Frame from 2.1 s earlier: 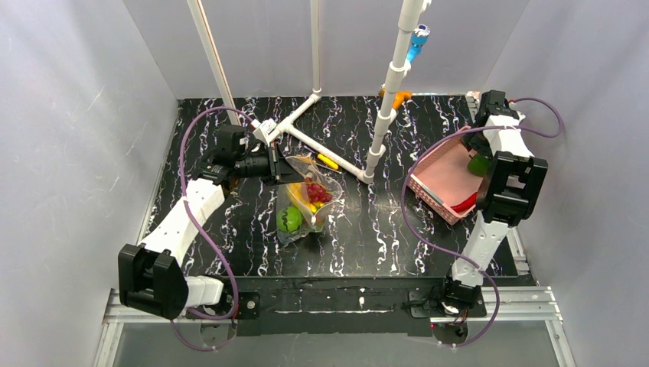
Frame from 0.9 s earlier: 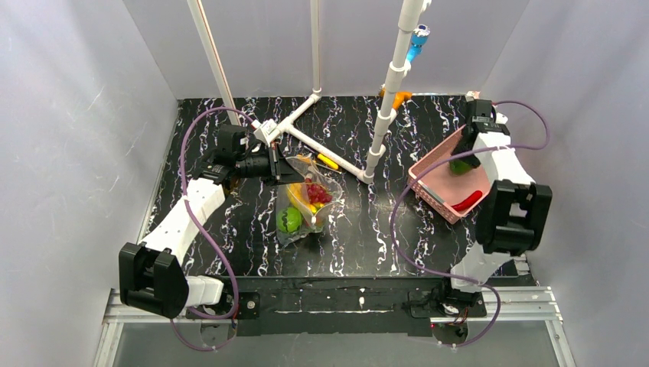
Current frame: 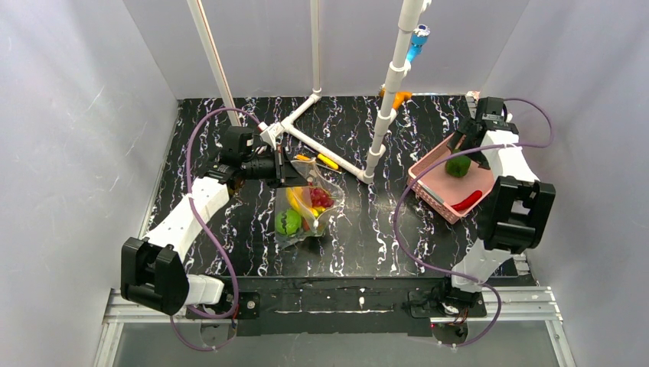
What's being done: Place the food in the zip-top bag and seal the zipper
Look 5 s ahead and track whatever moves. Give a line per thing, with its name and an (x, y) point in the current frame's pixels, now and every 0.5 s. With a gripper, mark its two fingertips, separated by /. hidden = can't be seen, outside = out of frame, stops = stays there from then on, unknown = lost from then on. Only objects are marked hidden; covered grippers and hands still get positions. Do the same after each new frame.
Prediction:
clear zip-top bag: (306, 204) (306, 204) (306, 204) (306, 204) (306, 204) (306, 204) (302, 204) (300, 204) (287, 208) (298, 210) (303, 213)
green bell pepper: (457, 166) (457, 166) (455, 165) (453, 167) (429, 177) (357, 188) (319, 190) (315, 185) (318, 197) (311, 203) (310, 205)
small green toy watermelon: (288, 222) (288, 222) (288, 222) (289, 222) (289, 222) (288, 222) (284, 222) (281, 222) (271, 228) (284, 231) (289, 235)
yellow banana: (300, 202) (300, 202) (300, 202) (302, 203) (302, 204) (302, 204) (298, 204) (296, 203) (285, 208) (298, 213) (305, 218)
red grapes: (320, 198) (320, 198) (320, 198) (322, 198) (322, 199) (322, 200) (319, 201) (317, 201) (302, 206) (319, 208) (327, 211)
robot's right gripper: (454, 150)/(479, 165) (447, 162)/(471, 174) (453, 158)/(467, 165) (452, 163)/(468, 174) (417, 175)/(434, 182) (378, 206)/(394, 205) (330, 196)/(344, 192) (317, 190)/(332, 188) (318, 191)/(334, 189) (312, 206)/(327, 201) (314, 210)/(335, 197)

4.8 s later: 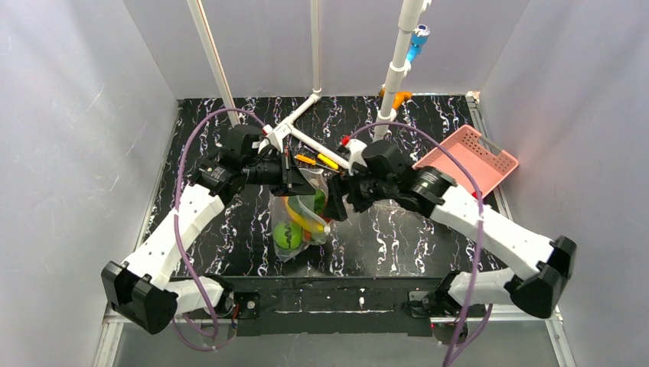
clear zip-top bag: (300, 213) (307, 214) (309, 215) (333, 209) (324, 218) (318, 223) stops
green bell pepper: (311, 205) (309, 206) (306, 209) (329, 212) (318, 218) (312, 222) stops
red chili pepper: (467, 202) hidden (467, 202) hidden hidden (467, 202) (467, 202) (467, 202) (467, 202) (463, 198) (458, 189)
small green toy watermelon: (288, 235) (292, 236) (293, 239) (347, 243) (330, 250) (321, 254) stops
yellow banana: (302, 217) (310, 221) (312, 227) (355, 214) (336, 219) (327, 221) stops
red grapes: (326, 212) (329, 211) (328, 213) (342, 206) (329, 213) stops
robot's left gripper: (314, 191)/(314, 191) (316, 191)/(316, 191) (316, 193)/(316, 193) (315, 197)/(315, 197) (311, 209)/(311, 209) stops
robot's right gripper: (323, 214)/(346, 201) (348, 208)/(371, 204) (342, 206)/(342, 206) (322, 192)/(322, 192) (315, 203)/(319, 202) (362, 180)/(389, 173) (434, 167)/(459, 180) (449, 181)/(466, 198) (448, 192)/(461, 206) (448, 200)/(453, 207) (456, 181)/(460, 185)

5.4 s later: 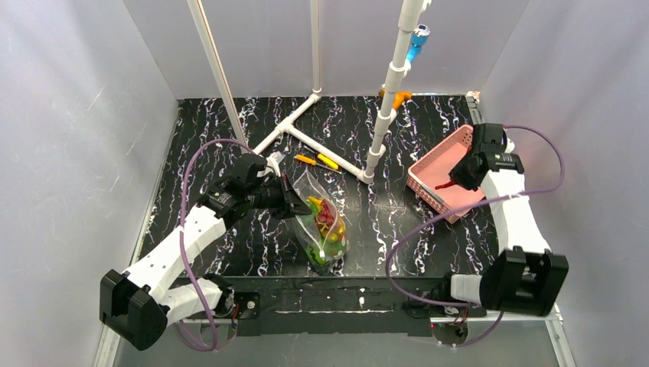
clear zip-top bag: (318, 223) (318, 223) (318, 223) (318, 223) (318, 224) (318, 225) (302, 227) (277, 231) (275, 232) (273, 232) (287, 219)
green bell pepper: (312, 222) (312, 222) (312, 222) (312, 222) (312, 223) (312, 224) (293, 228) (262, 234) (260, 235) (261, 236) (273, 233)
red chili pepper: (455, 180) (410, 193) (360, 200) (326, 202) (316, 206) (317, 209) (306, 217) (292, 219) (290, 219) (287, 215) (285, 200)
small green toy watermelon: (321, 254) (321, 254) (321, 254) (321, 254) (321, 254) (321, 254) (301, 255) (268, 257) (268, 260) (273, 259) (303, 242)
yellow banana: (327, 221) (327, 221) (327, 221) (327, 222) (327, 224) (327, 224) (310, 230) (282, 239) (281, 240) (283, 238) (298, 220)
red grapes: (326, 216) (324, 216) (322, 216) (322, 217) (323, 220) (325, 222) (327, 222) hidden hidden hidden (284, 213)
robot's left gripper: (311, 211)/(311, 211) (310, 212)/(310, 212) (308, 211)/(308, 211) (307, 211)/(307, 211) (307, 210)/(307, 210) (306, 210)/(306, 210) (298, 206)/(298, 206) (282, 208)/(282, 208) (282, 208)/(282, 208) (281, 208)/(281, 208) (264, 209)/(274, 204)
robot's right gripper: (453, 178)/(458, 182) (408, 203)/(413, 205) (356, 214)/(360, 213) (316, 220)/(320, 219) (320, 216)/(326, 215) (319, 216)/(328, 214) (307, 223)/(325, 214) (310, 261)/(326, 243) (299, 250)/(312, 240) (299, 238)/(303, 234) (303, 215)/(304, 214)

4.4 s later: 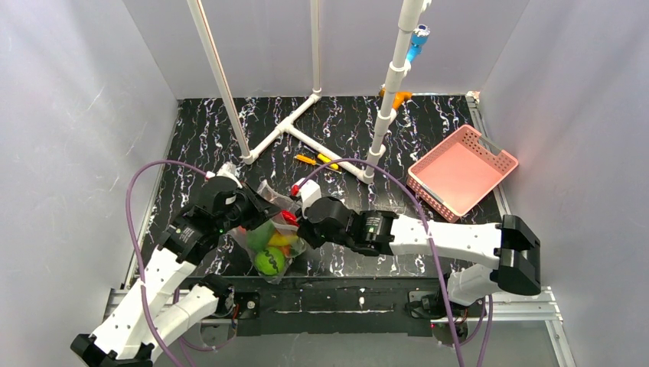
clear zip-top bag: (271, 233) (285, 220) (287, 223) (287, 225) (285, 226) (287, 228) stops
green bell pepper: (260, 236) (272, 233) (278, 239) (279, 241) (278, 241) (279, 242) (278, 241) (279, 243) (281, 243) stops
red chili pepper: (287, 217) (285, 201) (281, 211) (281, 214) (281, 216) (281, 219) (282, 221) stops
small green toy watermelon: (270, 261) (300, 244) (307, 244) (307, 245) (307, 245) (308, 246) (308, 245) (309, 244) (310, 241) stops
yellow banana: (281, 240) (297, 222) stops
robot's left gripper: (279, 208)/(280, 208) (248, 209)/(269, 203) (252, 201)/(274, 228) (295, 187)/(301, 222) (309, 182)/(312, 217) (307, 198)/(309, 214) (303, 206)/(303, 206) (297, 209)/(297, 209) stops
robot's right gripper: (299, 231)/(300, 230) (312, 200)/(312, 199) (313, 206)/(313, 205) (314, 213)/(314, 211) (314, 212)/(314, 211) (316, 212)/(316, 211) (314, 220)/(318, 195) (326, 221)/(336, 200) (313, 215)/(318, 202) (319, 205)/(323, 194) (314, 211)/(315, 201)

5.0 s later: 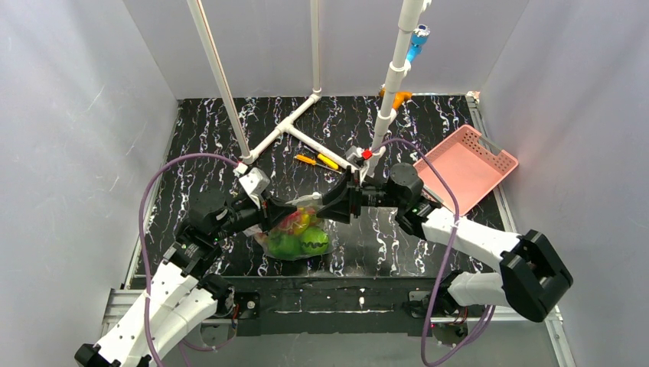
clear zip-top bag: (291, 229) (294, 231) (290, 232) (289, 232) (290, 233) (294, 234) (301, 233) (302, 237) stops
green bell pepper: (285, 244) (286, 247) (285, 247) (287, 249) (290, 249) (295, 249) (302, 249) (301, 255) stops
red chili pepper: (284, 223) (285, 224) (283, 225) (281, 227) (281, 229) (283, 231) (295, 231) stops
small green toy watermelon: (314, 241) (316, 244) (316, 242) (318, 242) (319, 241) (322, 237) (329, 234) (328, 242) stops
robot's left gripper: (296, 205)/(296, 205) (295, 202)/(300, 209) (314, 185)/(319, 192) (316, 200)/(318, 204) (316, 199)/(317, 200) (310, 203)/(310, 204) (300, 210)/(301, 211) (304, 211)/(305, 211) stops
robot's right gripper: (316, 212)/(318, 201) (311, 203)/(311, 203) (310, 206)/(310, 206) (310, 209)/(310, 209) (311, 206)/(311, 206) (314, 204)/(314, 204) (327, 200)/(327, 200) (327, 208)/(326, 199) (321, 211)/(320, 206) (312, 215)/(311, 209) (314, 209)/(314, 209)

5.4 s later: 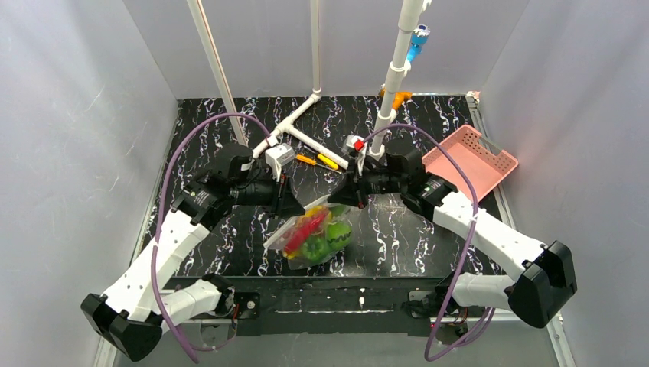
clear zip-top bag: (311, 233) (325, 224) (327, 226) (326, 222) (316, 216) (310, 206) stops
green bell pepper: (314, 248) (325, 241) (327, 242) (325, 240) (314, 225) (302, 199) stops
red chili pepper: (305, 231) (317, 222) (318, 223) (318, 218) (307, 220) (302, 229) stops
small green toy watermelon: (338, 234) (348, 230) (351, 235) (350, 238) (338, 230) (328, 217) stops
yellow banana: (307, 229) (319, 228) (320, 230) (320, 229) (308, 224) (297, 215) stops
red grapes: hidden hidden hidden hidden (315, 202) (313, 193) stops
robot's left gripper: (303, 208)/(304, 209) (291, 215)/(292, 215) (284, 217)/(284, 218) (267, 216)/(287, 227) (237, 207)/(265, 217) (252, 213)/(277, 217) (251, 215)/(273, 216) (243, 218)/(267, 219) (222, 211)/(248, 214) (216, 204)/(243, 209) (207, 200)/(236, 207)
robot's right gripper: (328, 197)/(328, 197) (345, 189)/(345, 189) (347, 190)/(347, 190) (345, 188)/(345, 188) (322, 176)/(322, 176) (320, 173)/(320, 173) (318, 178)/(326, 173) (316, 163)/(340, 146) (349, 171)/(379, 153) (420, 179)/(457, 169) (443, 178)/(479, 175)

